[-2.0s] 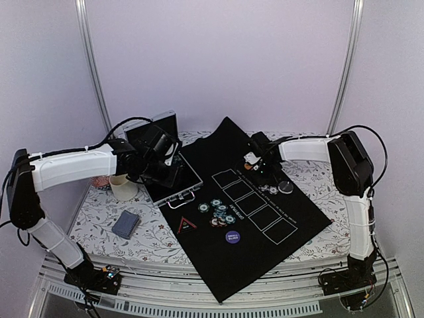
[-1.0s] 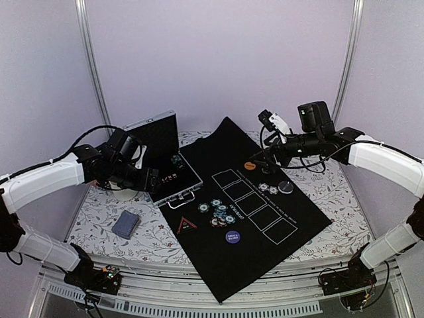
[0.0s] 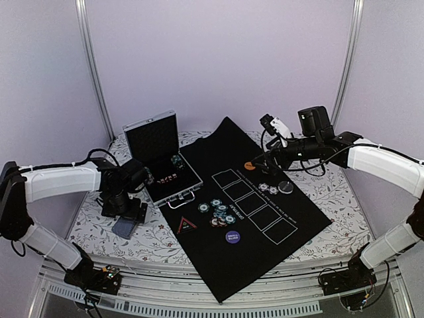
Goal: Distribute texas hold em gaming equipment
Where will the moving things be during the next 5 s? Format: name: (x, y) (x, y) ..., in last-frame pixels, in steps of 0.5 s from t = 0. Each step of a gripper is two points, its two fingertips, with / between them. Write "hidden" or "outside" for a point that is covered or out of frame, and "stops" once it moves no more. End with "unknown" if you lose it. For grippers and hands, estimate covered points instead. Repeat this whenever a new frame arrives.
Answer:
blue-backed card deck: (125, 225) (125, 225) (125, 225) (127, 225) (128, 226) (130, 226) (133, 227) (135, 229) (138, 230) (171, 218) (188, 217)
blue-backed playing card: (125, 223) (125, 223) (125, 223) (127, 224) (128, 225) (130, 225) (133, 226) (135, 227) (138, 229) (171, 217) (188, 216)
left gripper: (141, 221)/(106, 215) (140, 220)/(105, 212) (138, 227)/(105, 220) (139, 229)/(108, 222) (141, 231)/(111, 224) (141, 232)/(116, 226) (143, 233)/(118, 228) (145, 235)/(121, 230) (147, 237)/(125, 230) (177, 226)/(165, 212) (193, 224)/(185, 208)
right gripper: (251, 162)/(260, 170) (253, 160)/(261, 168) (254, 158)/(263, 166) (254, 158)/(263, 166) (254, 158)/(263, 166) (255, 158)/(263, 166) (255, 157)/(264, 166) (256, 157)/(264, 166) (256, 157)/(264, 166) (248, 157)/(255, 164) (228, 178)/(234, 185)

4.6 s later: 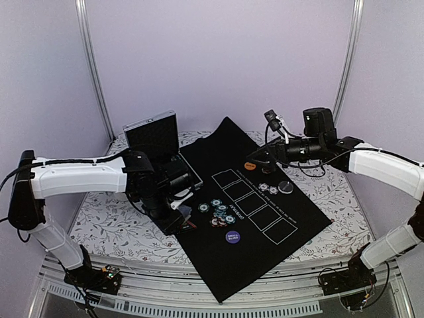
blue-backed card deck: (179, 215) (190, 217) (196, 218) (199, 215) (203, 212) (205, 210) (203, 209) (199, 209) stops
blue-backed playing card: (180, 213) (191, 216) (197, 217) (200, 214) (203, 210) (205, 208) (204, 208) (200, 207) (197, 207) (199, 206) (199, 203)
left gripper: (185, 223)/(176, 207) (195, 225)/(187, 209) (200, 224)/(193, 209) (203, 222)/(196, 206) (206, 218)/(199, 203) (208, 216)/(201, 201) (206, 217)/(200, 200) (201, 218)/(196, 199) (198, 219)/(195, 197) (199, 219)/(199, 195) (198, 217)/(198, 194)
right gripper: (246, 157)/(253, 164) (224, 183)/(229, 191) (219, 190)/(223, 197) (217, 190)/(222, 197) (212, 195)/(216, 203) (210, 199)/(214, 206) (209, 199)/(212, 207) (206, 198)/(208, 205) (205, 197)/(206, 204) stops

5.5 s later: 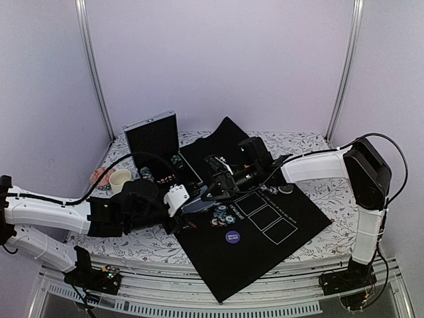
blue-backed card deck: (196, 206) (195, 205) (194, 205) (194, 205) (194, 203) (193, 198) (191, 194) stops
blue-backed playing card: (198, 201) (197, 201) (199, 199) (201, 196) (217, 171) (247, 135) (266, 127) (268, 134) (263, 136) (248, 141) (235, 150)
blue-backed playing card: hidden hidden hidden hidden (195, 200) (194, 196) (192, 192) (191, 189) (190, 188) (191, 189) (193, 190)
left gripper: (197, 215)/(197, 191) (196, 215)/(196, 191) (196, 214)/(196, 190) (195, 214)/(195, 190) (195, 212)/(194, 189) (194, 208)/(192, 186) (193, 204)/(191, 182) (192, 201)/(189, 179) (191, 200)/(188, 178) (192, 201)/(189, 179) (194, 202)/(191, 180)
right gripper: (201, 196)/(203, 199) (203, 196)/(204, 198) (206, 193)/(206, 195) (208, 189)/(209, 191) (225, 166)/(225, 168) (255, 132)/(256, 134) (273, 125)/(273, 127) (274, 131)/(274, 133) (269, 133)/(270, 135) (254, 138)/(254, 140) (240, 146)/(241, 148)

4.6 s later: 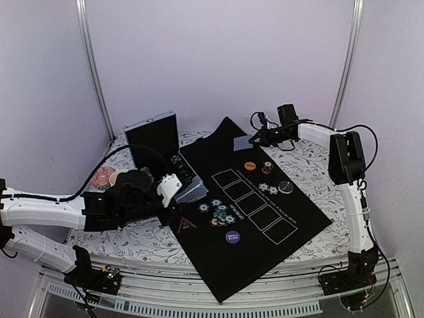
blue-backed card deck: (191, 191) (193, 192) (192, 191) (192, 189) (191, 189) (190, 190) (190, 190) (190, 190) (188, 188) (184, 182) (184, 182)
blue-backed playing card: (244, 142) (232, 153) (229, 156) (229, 156) (229, 156) (229, 156) hidden hidden (229, 156) stops
blue-backed playing card: (191, 189) (194, 190) (193, 189) (192, 187) (192, 186) (192, 186) (195, 185) (201, 180) (211, 174) (218, 215) (211, 236)
left gripper: (193, 201)/(189, 180) (194, 202)/(192, 180) (194, 201)/(191, 179) (193, 199)/(191, 178) (192, 199)/(191, 177) (192, 199)/(191, 178) (191, 199)/(191, 178) (191, 199)/(191, 178) (190, 197)/(188, 176) (187, 193)/(183, 173) (187, 193)/(182, 173)
right gripper: (249, 140)/(250, 142) (237, 148)/(238, 150) (232, 126)/(236, 134) (215, 156)/(219, 163) (200, 175)/(203, 181) (196, 183)/(197, 186) (202, 180)/(202, 182) (208, 175)/(208, 177) (218, 169)/(219, 171) (224, 209)/(225, 211) (215, 227)/(216, 230)

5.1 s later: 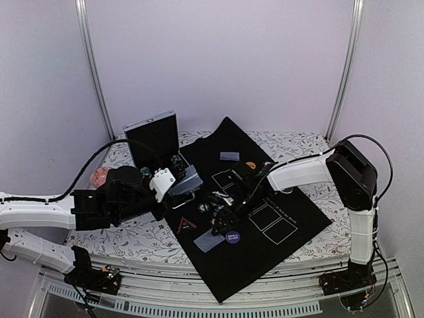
blue-backed card deck: (184, 182) (185, 184) (189, 187) (190, 189) (189, 190) (187, 190) (188, 190) (189, 192) (188, 191) stops
blue-backed playing card: (185, 180) (186, 181) (189, 185) (191, 187) (204, 170) (220, 149) (237, 139) (234, 152) stops
left gripper: (187, 193)/(182, 173) (188, 195)/(183, 175) (190, 198)/(187, 179) (191, 199)/(189, 180) (191, 200)/(189, 180) (190, 200)/(189, 180) (190, 200)/(189, 180) (191, 202)/(191, 182) (191, 201)/(191, 181) (188, 198)/(187, 177) (189, 199)/(187, 178)
right gripper: (213, 231)/(214, 233) (228, 167)/(235, 175) (203, 170)/(206, 176) (198, 174)/(200, 177) (212, 160)/(213, 162) (231, 140)/(232, 142) (244, 133)/(245, 135) (241, 147)/(241, 148) (241, 139)/(246, 145) (235, 129)/(240, 134) (207, 161)/(212, 167)

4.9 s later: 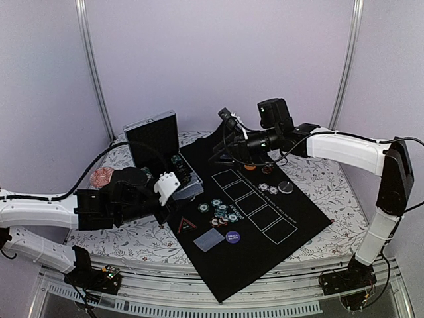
blue-backed card deck: (186, 189) (186, 189) (185, 189) (184, 189) (183, 188) (182, 186) (178, 183) (176, 181) (177, 182) (180, 186) (182, 188)
blue-backed playing card: (187, 187) (186, 186) (186, 186) (188, 184) (192, 180) (207, 164) (217, 180) (212, 239) stops
left gripper: (189, 199)/(187, 178) (188, 199)/(186, 178) (187, 199)/(185, 178) (187, 198)/(185, 178) (186, 198)/(184, 177) (185, 197)/(182, 176) (181, 194)/(178, 173) (179, 193)/(174, 171) (179, 194)/(175, 172) (182, 197)/(179, 176) (184, 198)/(182, 178)
right gripper: (208, 160)/(213, 165) (196, 173)/(199, 178) (190, 182)/(191, 185) (193, 180)/(194, 182) (200, 174)/(200, 176) (216, 160)/(216, 162) (225, 176)/(226, 178) (220, 225)/(221, 228) (223, 184)/(228, 189) (200, 176)/(205, 182) (187, 179)/(189, 184)

